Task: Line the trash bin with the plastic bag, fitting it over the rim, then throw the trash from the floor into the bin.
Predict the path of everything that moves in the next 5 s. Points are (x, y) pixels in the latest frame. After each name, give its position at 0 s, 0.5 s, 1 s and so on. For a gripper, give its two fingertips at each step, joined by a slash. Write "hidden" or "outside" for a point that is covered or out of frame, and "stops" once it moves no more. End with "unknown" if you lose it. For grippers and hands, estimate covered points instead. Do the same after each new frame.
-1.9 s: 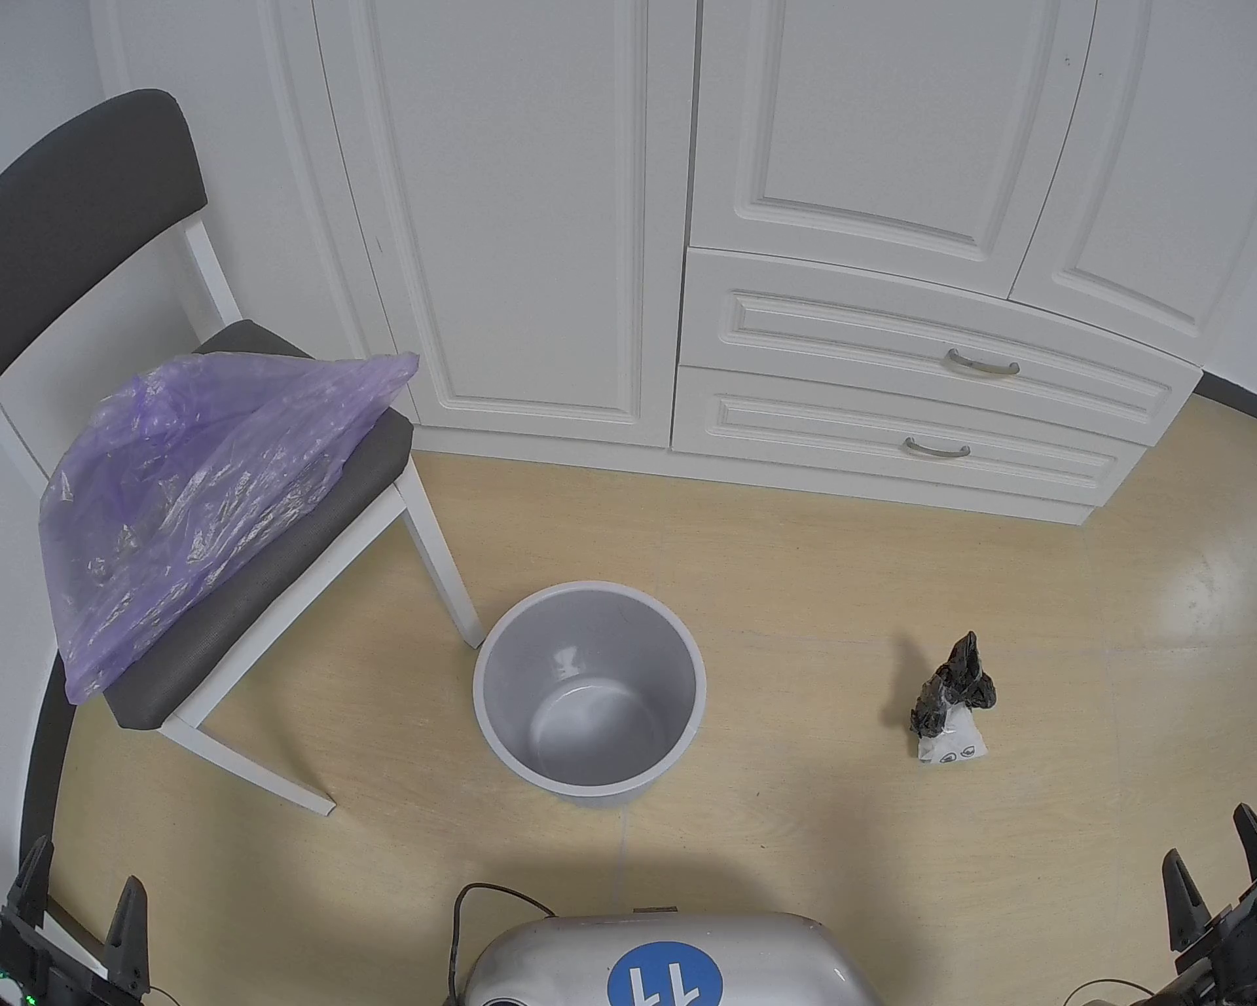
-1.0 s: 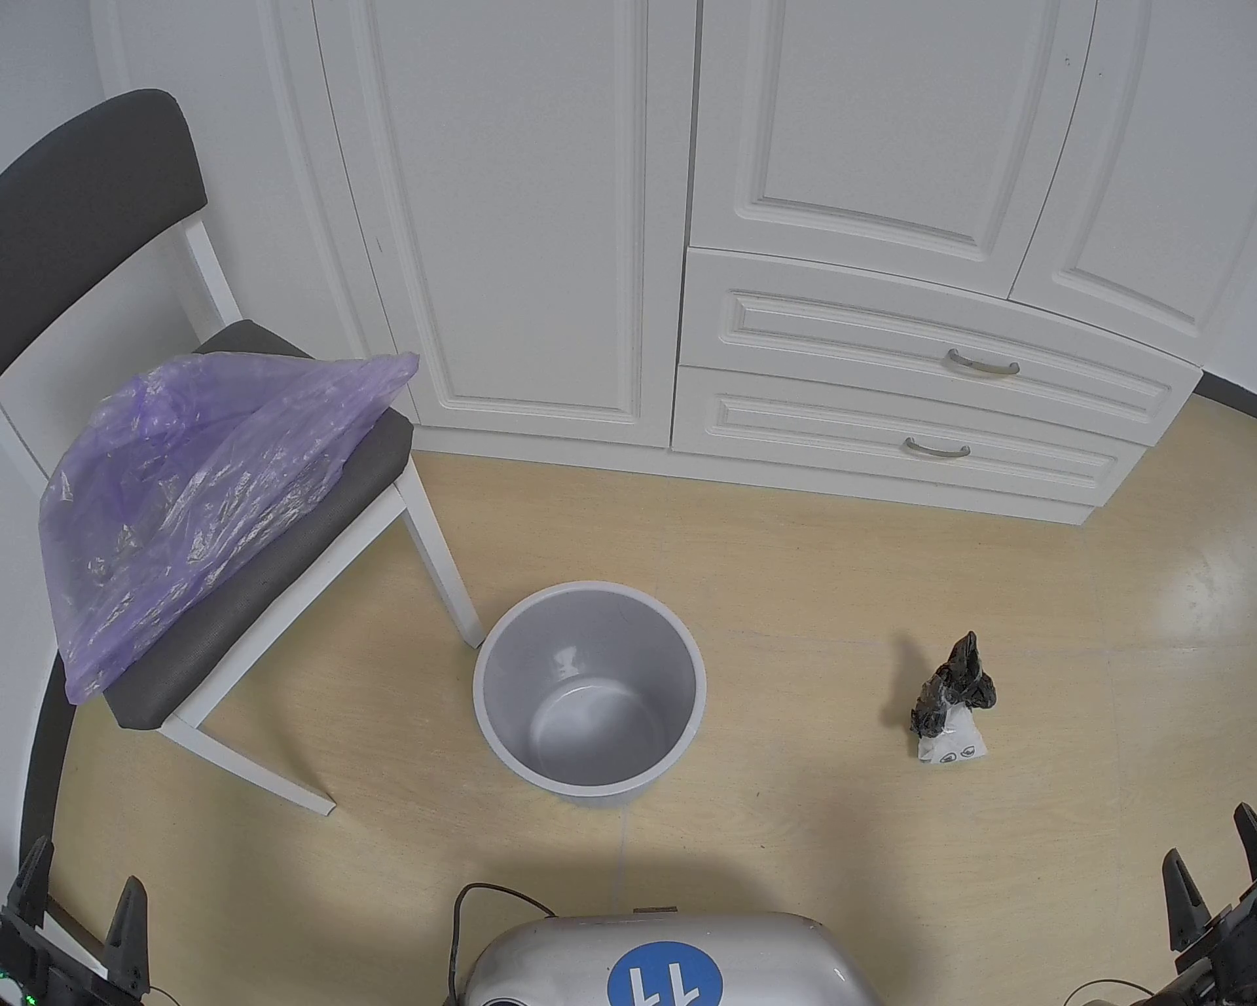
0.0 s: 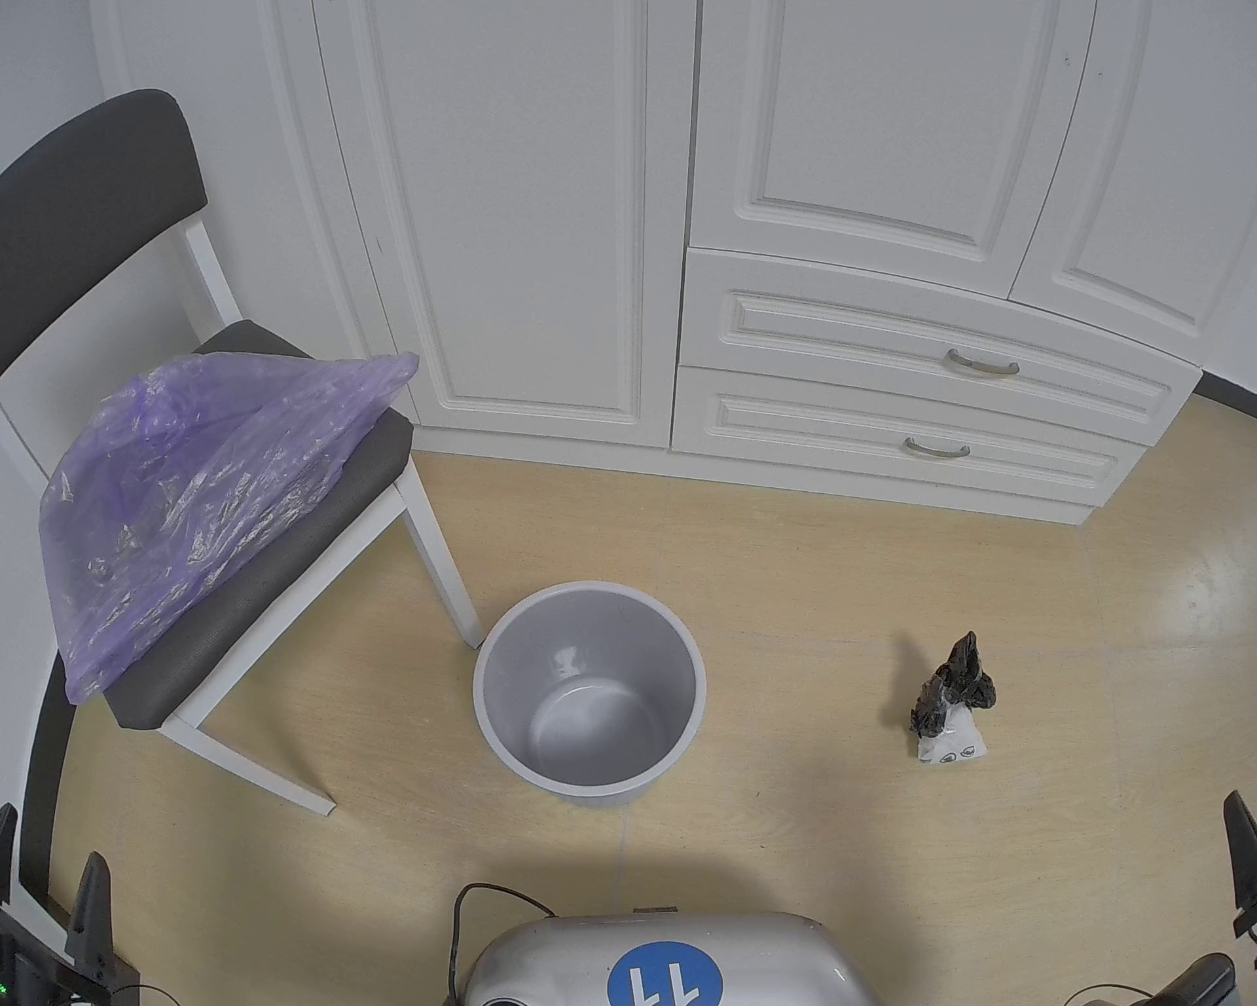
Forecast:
purple plastic bag: (192, 483) (192, 483) (192, 483) (192, 483) (192, 483) (192, 483) (192, 483) (192, 482) (196, 472) (202, 463) (205, 457)
robot's left gripper: (14, 810)/(97, 854) outside/(86, 815) outside/(81, 749) outside/(78, 719) outside/(79, 733) (1, 676)/(78, 719) outside/(72, 710) (0, 664)/(73, 700) outside/(69, 669) (5, 615)/(77, 635) (8, 607)/(78, 621)
robot's right gripper: (1232, 797)/outside (1196, 607)/(1248, 592) (1097, 553)/(1169, 546) (1097, 545)/(1168, 538) (1071, 570)/(1145, 554) (1062, 572)/(1137, 555) (1062, 570)/(1137, 553) (1066, 565)/(1140, 549) (1069, 561)/(1142, 544) stops

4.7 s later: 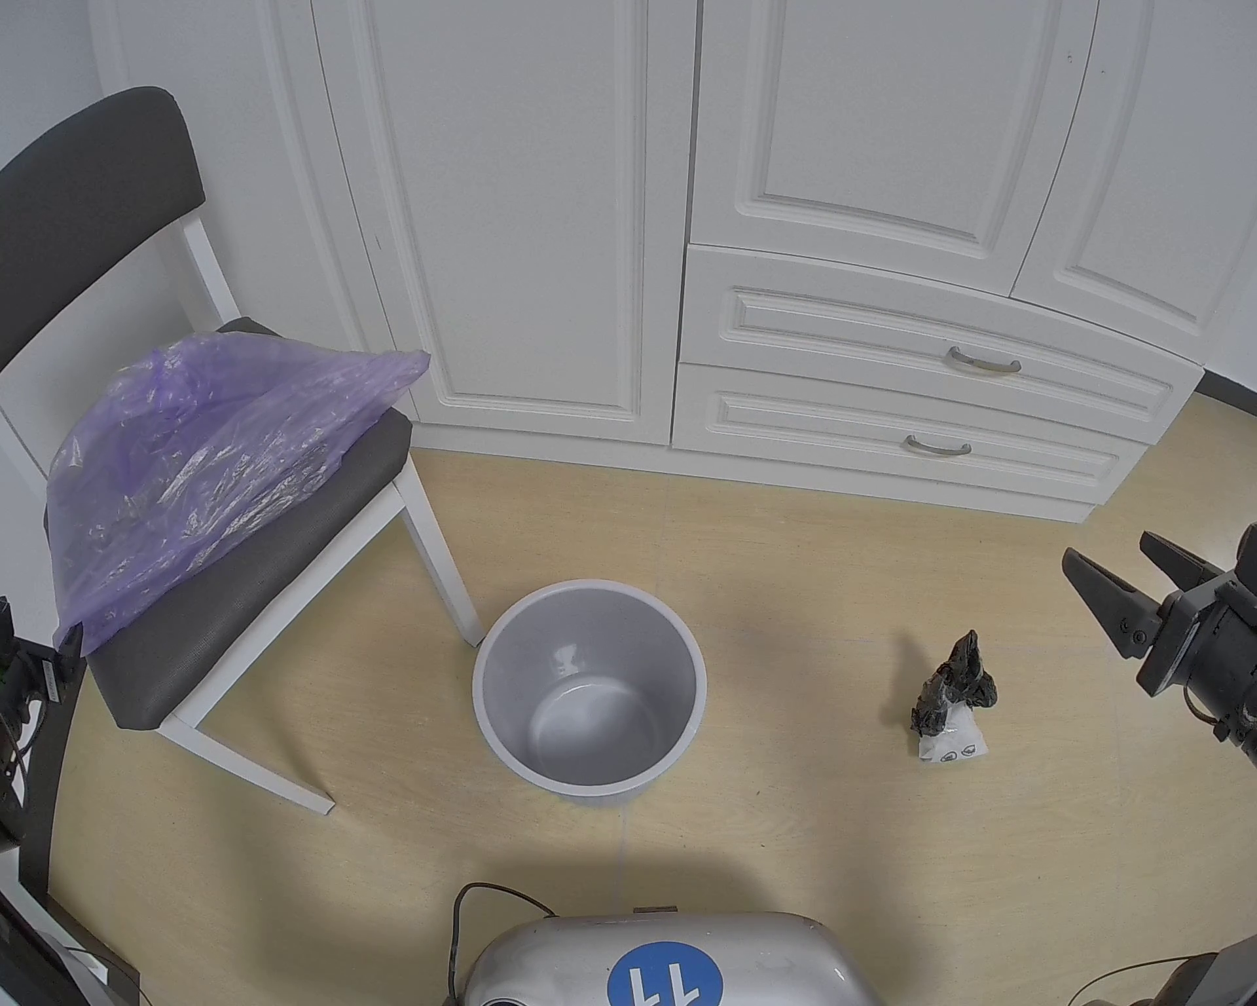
purple plastic bag: (204, 460) (206, 456) (204, 457) (203, 456) (221, 445) (260, 431) (299, 422) (302, 401) (331, 444) (357, 525) (333, 559)
robot's left gripper: (3, 603)/(74, 623) (10, 608)/(80, 622) (15, 607)/(73, 619) (40, 606)/(45, 607) (48, 535)/(52, 534) (98, 445)/(103, 445) (123, 333)/(128, 332) (100, 213)/(104, 208) (101, 199)/(106, 194) (117, 216)/(121, 212) (115, 213)/(119, 209)
robot's right gripper: (1072, 557)/(1144, 540) (1071, 557)/(1144, 539) (1070, 558)/(1143, 539) (1078, 554)/(1149, 535) (1114, 527)/(1186, 507) (1142, 411)/(1206, 422) (1006, 471)/(1086, 455) (796, 655)/(910, 609) (723, 654)/(838, 644) (721, 614)/(827, 648) (710, 646)/(814, 673)

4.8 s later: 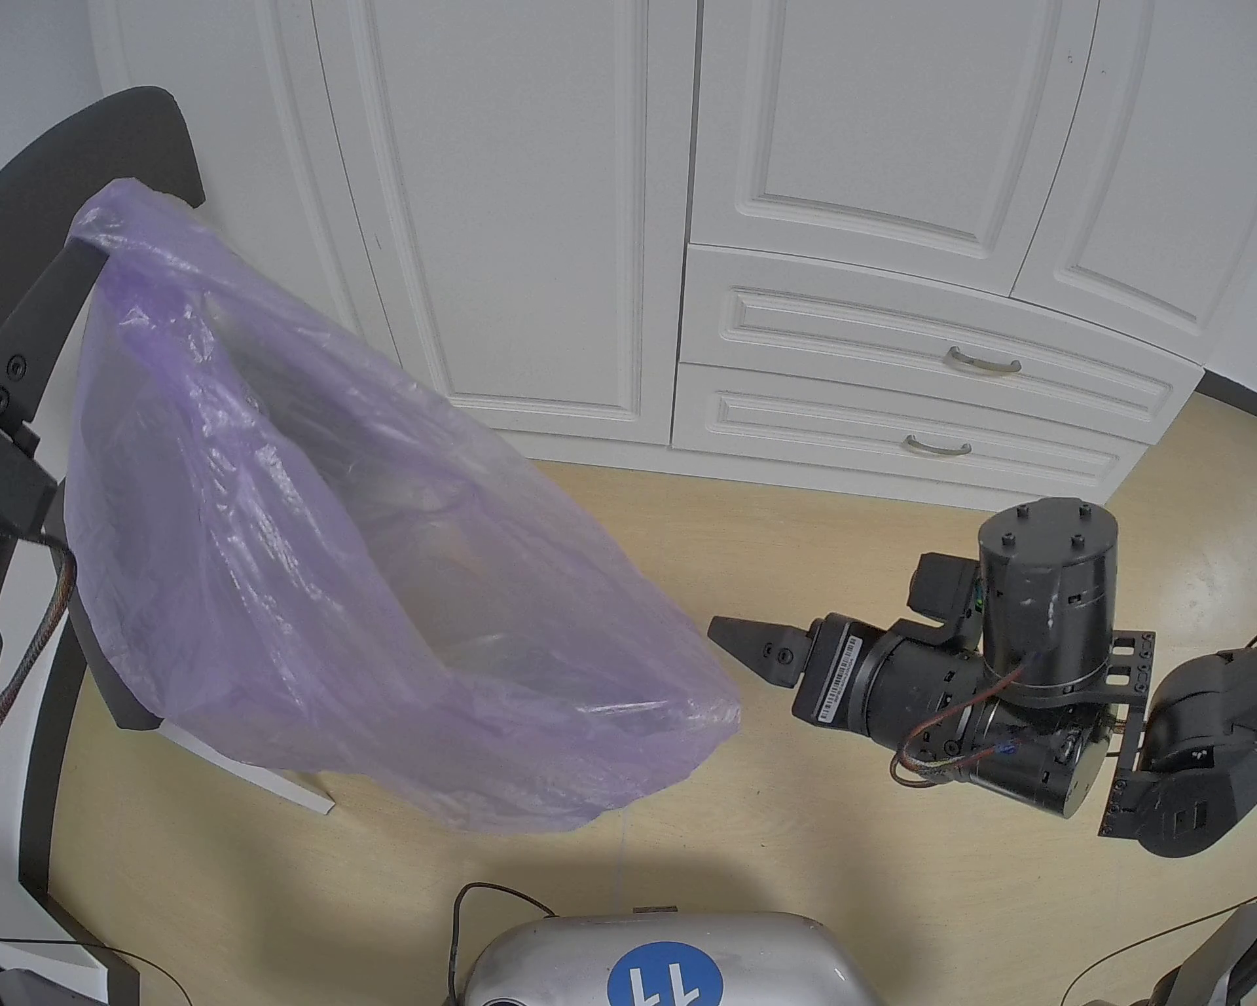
purple plastic bag: (352, 554) (306, 566) (308, 576) (334, 573) (338, 569) (310, 562) (287, 561) (287, 584) (287, 607) (293, 619) (306, 617)
robot's left gripper: (114, 214)/(118, 209) (116, 208)/(119, 204) (117, 211)/(120, 207) (116, 209)/(120, 205) (118, 208)/(122, 204) (120, 204)/(124, 200) (127, 207)/(130, 203) (181, 239)/(186, 235) (218, 262)/(224, 258) (209, 255)/(215, 252) (201, 249)/(207, 246)
robot's right gripper: (719, 628)/(823, 658) (683, 694)/(787, 714) (643, 734)/(747, 746) (627, 794)/(727, 795) (607, 796)/(686, 787) (602, 848)/(682, 839) (589, 839)/(671, 826) (505, 945)/(600, 907) (424, 975)/(524, 929) (418, 835)/(528, 824) (438, 808)/(542, 811)

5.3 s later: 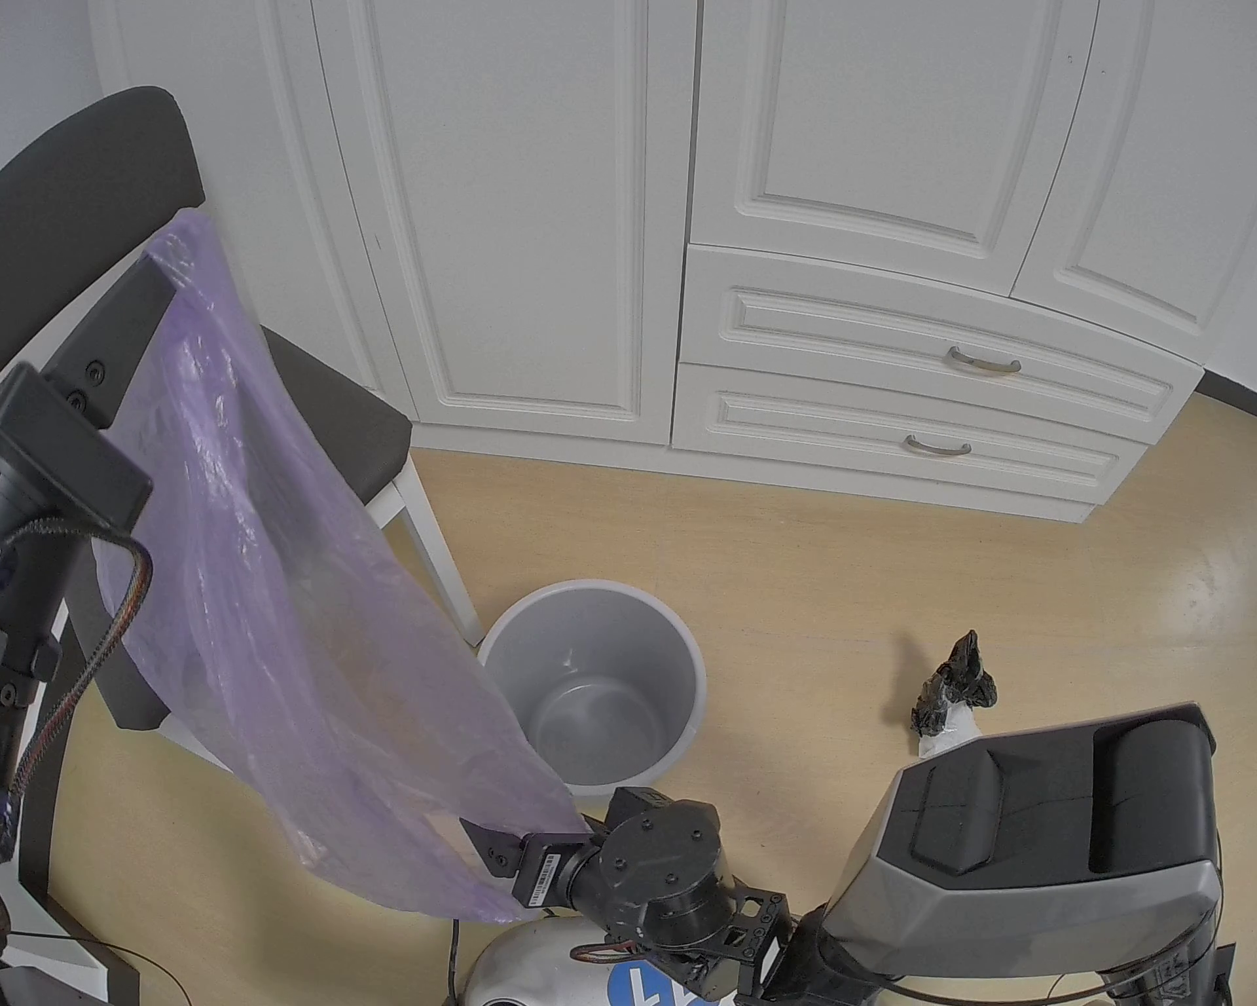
purple plastic bag: (310, 621) (322, 629) (335, 634) (340, 630) (341, 618) (414, 683) (591, 758) (664, 755) (640, 717) (632, 690) (619, 710)
robot's left gripper: (184, 237)/(190, 233) (176, 234)/(182, 230) (172, 231)/(177, 227) (173, 235)/(178, 231) (175, 240)/(181, 236) (219, 319)/(225, 317) (374, 648)/(382, 653) (345, 676)/(352, 680) (289, 644)/(295, 647) (254, 627)/(260, 630) (293, 617)/(299, 621)
robot's right gripper: (468, 812)/(568, 817) (486, 824)/(574, 825) (508, 877)/(594, 871) (506, 873)/(592, 868) (550, 858)/(554, 858) (616, 779)/(621, 777) (824, 686)/(829, 682) (918, 636)/(923, 632) (937, 645)/(942, 641) (961, 657)/(966, 653) (932, 655)/(937, 650)

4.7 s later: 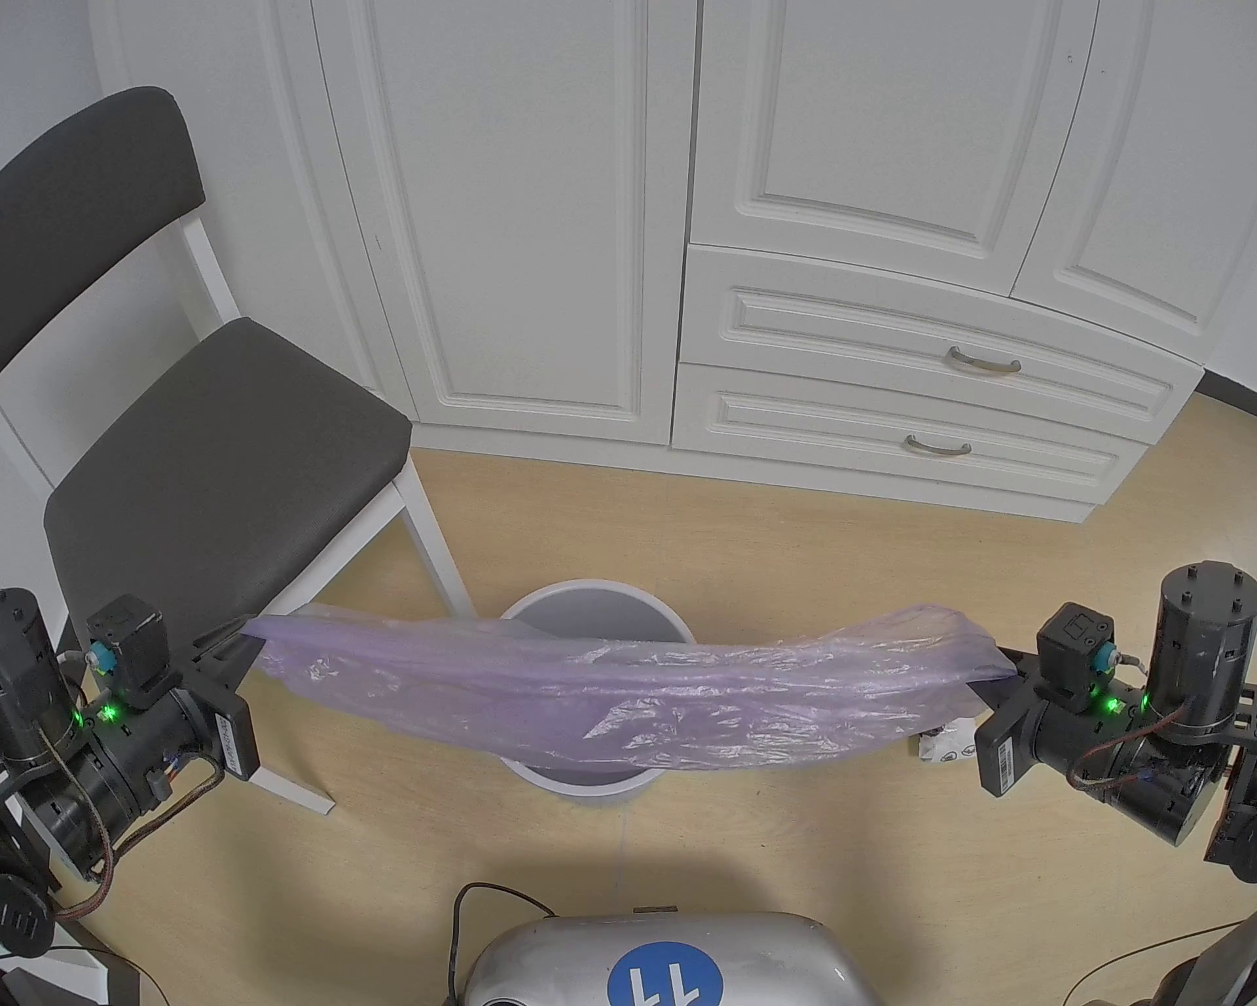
purple plastic bag: (632, 694) (610, 721) (595, 732) (589, 720) (593, 717) (602, 720) (611, 724) (619, 720) (619, 704) (613, 697) (606, 699)
robot's left gripper: (254, 623)/(261, 626) (341, 622)/(348, 627) (444, 535)/(452, 537) (554, 573)/(562, 574) (570, 589)/(579, 589) (585, 614)/(593, 615) (603, 639)/(611, 639) (613, 649)/(620, 649) (552, 615)/(559, 614) (487, 587)/(493, 586) (461, 597)/(466, 596)
robot's right gripper: (958, 656)/(963, 652) (905, 627)/(911, 623) (750, 659)/(756, 654) (658, 660)/(665, 657) (651, 643)/(657, 641) (664, 652)/(670, 650) (687, 647)/(693, 645) (698, 639)/(703, 637) (704, 610)/(709, 609) (712, 563)/(716, 564) (728, 579)/(732, 580)

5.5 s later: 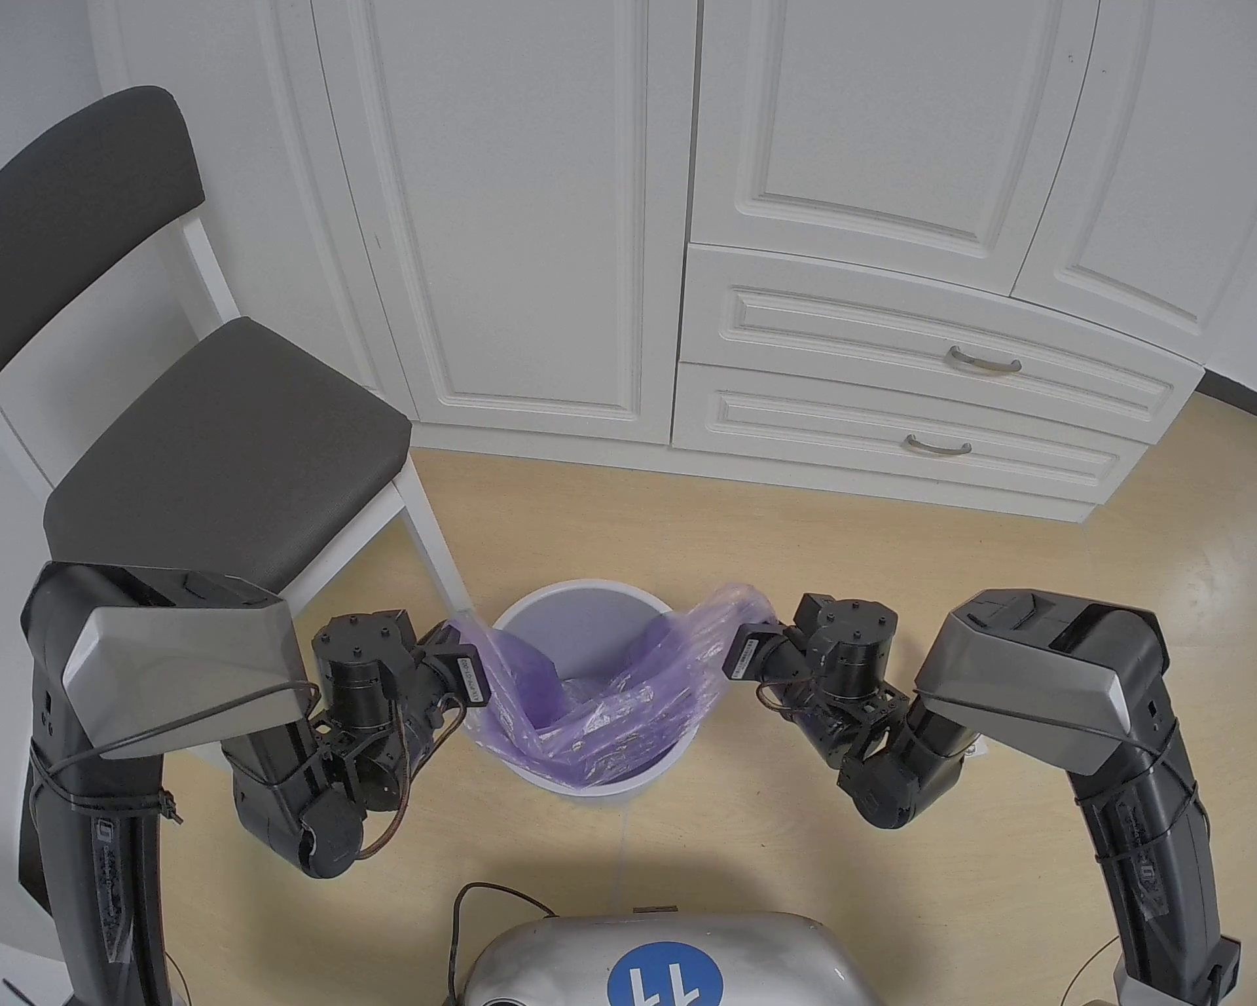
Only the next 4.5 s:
purple plastic bag: (599, 701) (603, 716) (606, 730) stops
robot's left gripper: (447, 626)/(452, 626) (394, 652)/(399, 652) (394, 686)/(399, 687) (392, 714)/(397, 716) (401, 687)/(406, 688) (398, 715)/(403, 716) (388, 748)/(393, 750) (407, 730)/(412, 731) (408, 710)/(413, 711) (410, 703)/(415, 704)
robot's right gripper: (745, 608)/(749, 608) (798, 668)/(802, 667) (814, 721)/(817, 718) (821, 739)/(825, 737) (808, 701)/(812, 699) (808, 705)/(812, 704) (826, 729)/(829, 727) (807, 723)/(835, 708) (782, 751)/(833, 707) (833, 721)/(869, 688)

